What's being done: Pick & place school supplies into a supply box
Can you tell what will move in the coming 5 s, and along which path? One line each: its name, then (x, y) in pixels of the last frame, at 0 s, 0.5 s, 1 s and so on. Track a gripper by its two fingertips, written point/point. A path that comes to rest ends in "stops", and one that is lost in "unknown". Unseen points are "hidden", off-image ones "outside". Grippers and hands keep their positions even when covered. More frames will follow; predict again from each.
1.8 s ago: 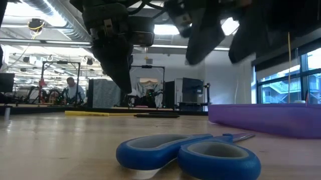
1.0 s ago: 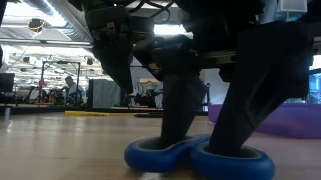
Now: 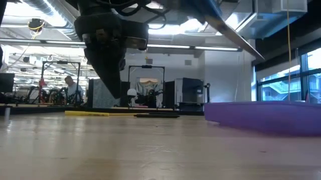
blue-handled scissors: (213, 15) (209, 21) (227, 63) (241, 101) hidden hidden hidden hidden hidden hidden hidden
black pen: (157, 116) (157, 116) (157, 116) (157, 116) (157, 116) (157, 116) (157, 116) (157, 116) (158, 116) (155, 108) (161, 87)
robot's left gripper: (117, 98)/(117, 97) (116, 98)/(115, 98) (115, 98)/(115, 98) (115, 98)/(115, 98) (123, 96)/(123, 96) (142, 95)/(142, 94) (154, 92)/(155, 93) (148, 115)/(148, 118) (145, 122)/(146, 123) (148, 119)/(148, 119) (165, 94)/(164, 95)
robot's right gripper: outside outside (212, 71)/(217, 72) (227, 103)/(232, 103) (230, 113)/(239, 113) (229, 79)/(235, 81) (244, 74)/(247, 78) (249, 86)/(251, 90) (250, 88)/(251, 91) (249, 87)/(249, 90) (238, 82)/(242, 87)

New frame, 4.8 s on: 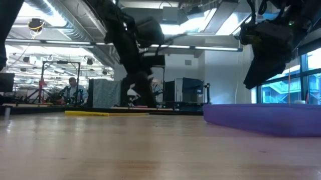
black pen: (150, 95) (176, 75) (201, 56) (211, 42) (214, 42) (226, 54) (243, 74) (248, 93) hidden hidden hidden
robot's left gripper: (153, 104)/(153, 104) (178, 81)/(178, 82) (196, 52)/(196, 54) (199, 43)/(199, 45) (199, 41)/(198, 43) (196, 41)/(193, 48) (171, 63)/(169, 68) (142, 85)/(142, 89) (138, 90)/(138, 92) (127, 99)/(127, 100) (116, 101)/(116, 102)
robot's right gripper: (244, 85)/(247, 89) (222, 56)/(223, 67) (217, 36)/(217, 52) (216, 35)/(217, 49) (220, 47)/(220, 51) (224, 50)/(224, 53) (256, 85)/(257, 87) (262, 97)/(264, 100) (262, 115)/(264, 117) (262, 116)/(266, 119) (265, 112)/(269, 116)

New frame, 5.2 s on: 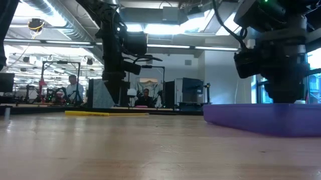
yellow highlighter: (87, 114) (87, 114) (87, 114) (87, 114) (87, 114) (87, 114) (87, 114) (86, 114) (88, 113) (120, 86) (153, 35)
robot's left gripper: (116, 102)/(116, 103) (113, 103)/(114, 104) (104, 103)/(104, 104) (92, 108)/(91, 110) (86, 92)/(86, 96) (82, 98)/(80, 100) (78, 107)/(75, 109) (69, 116)/(67, 117) (73, 114)/(72, 115) (109, 98)/(109, 97) (148, 50)/(146, 48)
robot's right gripper: (278, 114)/(278, 118) (276, 119)/(275, 121) (278, 120)/(276, 122) (278, 120)/(276, 122) (277, 120)/(275, 122) (277, 120)/(275, 122) (277, 120)/(275, 122) (277, 120)/(275, 122) (260, 101)/(258, 106) (231, 37)/(227, 43) (210, 1)/(206, 7)

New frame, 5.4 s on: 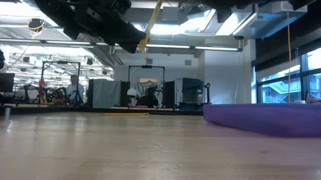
yellow highlighter: (152, 22) (153, 17) (153, 13) (153, 13) (153, 17) (205, 64) (237, 98) (238, 107) hidden hidden hidden
robot's left gripper: (148, 40)/(146, 38) (153, 28)/(151, 26) (154, 24)/(152, 22) (154, 23)/(152, 21) (155, 27)/(151, 23) (141, 76)/(142, 76) (137, 81)/(139, 80) (131, 93)/(134, 93) (129, 105)/(131, 106) (133, 101)/(135, 102) (135, 98)/(140, 98)
robot's right gripper: outside outside/(175, 8) outside/(161, 9) (150, 1)/(150, 8) (151, 8)/(151, 10) (204, 66)/(205, 68) (241, 109)/(244, 110) (243, 115)/(246, 116) (243, 112)/(249, 116) (249, 113)/(253, 116) (252, 114)/(254, 117)

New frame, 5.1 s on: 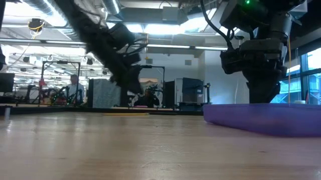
yellow wooden pencil: (126, 114) (126, 114) (126, 114) (126, 114) (125, 116) (123, 118) (128, 120) (135, 123) (143, 126) stops
robot's left gripper: (138, 94)/(143, 94) (145, 101)/(150, 102) (144, 107)/(149, 108) (142, 115)/(146, 116) (138, 119)/(139, 119) (141, 125)/(141, 125) (158, 134)/(158, 134) (177, 132)/(177, 132) (176, 132)/(176, 132) (182, 127)/(181, 128) (198, 118)/(198, 119)
robot's right gripper: (252, 114)/(254, 117) (254, 113)/(255, 117) (254, 113)/(255, 117) (255, 114)/(256, 117) (255, 114)/(256, 117) (253, 113)/(254, 117) (253, 109)/(252, 113) (241, 70)/(238, 77) (244, 60)/(239, 69) (245, 60)/(240, 69) (260, 61)/(254, 71)

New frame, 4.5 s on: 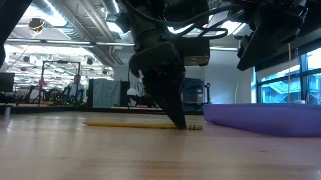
yellow wooden pencil: (143, 126) (143, 126) (139, 126) (148, 104) (156, 82) (167, 54) (184, 18) (191, 8) (197, 4) (203, 1) (212, 24)
robot's left gripper: (182, 127)/(181, 128) (198, 118)/(198, 119) (191, 132)/(191, 134) (193, 132)/(193, 132) (202, 100)/(202, 100) (220, 6)/(220, 6) outside outside outside outside outside
robot's right gripper: (245, 60)/(240, 69) (260, 61)/(254, 71) (265, 67)/(258, 77) (265, 68)/(259, 77) (261, 84)/(256, 88) (230, 65)/(227, 64) (214, 21)/(210, 24) outside outside outside (208, 15)/(208, 16)

